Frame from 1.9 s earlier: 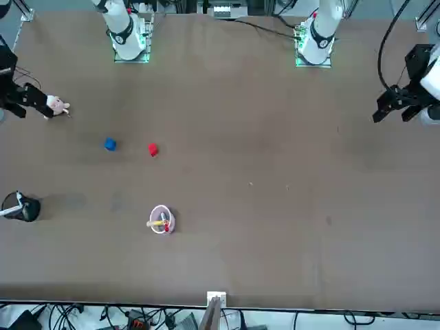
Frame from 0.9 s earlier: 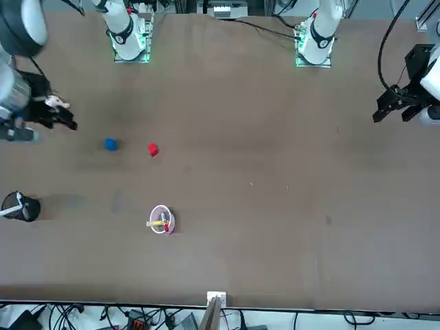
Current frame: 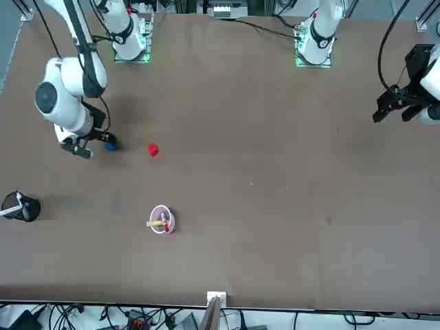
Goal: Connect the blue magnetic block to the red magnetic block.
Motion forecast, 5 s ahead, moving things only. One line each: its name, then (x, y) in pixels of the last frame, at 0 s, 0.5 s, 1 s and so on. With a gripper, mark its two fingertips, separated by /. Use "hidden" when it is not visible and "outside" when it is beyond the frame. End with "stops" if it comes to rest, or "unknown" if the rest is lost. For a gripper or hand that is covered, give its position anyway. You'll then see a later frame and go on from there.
blue magnetic block: (110, 144) (110, 144) (110, 145) (111, 146) (110, 148) (108, 151) (108, 155) (107, 159) stops
left gripper: (115, 144)/(102, 140) (120, 147)/(106, 143) (119, 148)/(106, 143) (118, 148)/(106, 144) (116, 149)/(104, 146) (115, 151)/(102, 151) (114, 154)/(102, 154) (113, 159)/(101, 159) (114, 160)/(100, 159) (111, 154)/(95, 154) (130, 144)/(113, 144)

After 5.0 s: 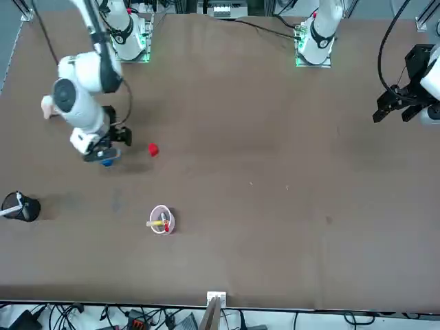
red magnetic block: (153, 149) (153, 149) (153, 149) (153, 149) (153, 149) (153, 149) (151, 150) (144, 151) (132, 155) (118, 158) (116, 158)
left gripper: (130, 144)/(113, 144) (151, 141)/(137, 145) (160, 143)/(146, 149) (160, 145)/(148, 151) (160, 146)/(148, 152) (159, 146)/(148, 152) (158, 150)/(145, 151) (149, 157)/(141, 147) (131, 165)/(131, 148) (113, 168)/(115, 151) (111, 169)/(114, 151)

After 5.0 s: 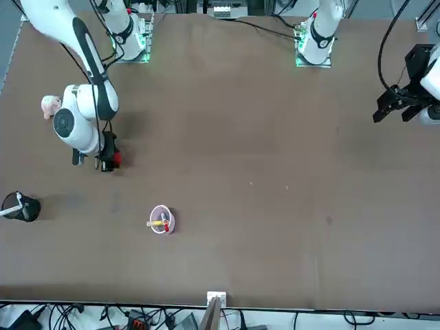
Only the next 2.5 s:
left gripper: (111, 169)/(114, 151) (109, 170)/(113, 152) (109, 171)/(112, 152) (103, 173)/(108, 146) (91, 167)/(92, 140) (83, 152)/(77, 148)

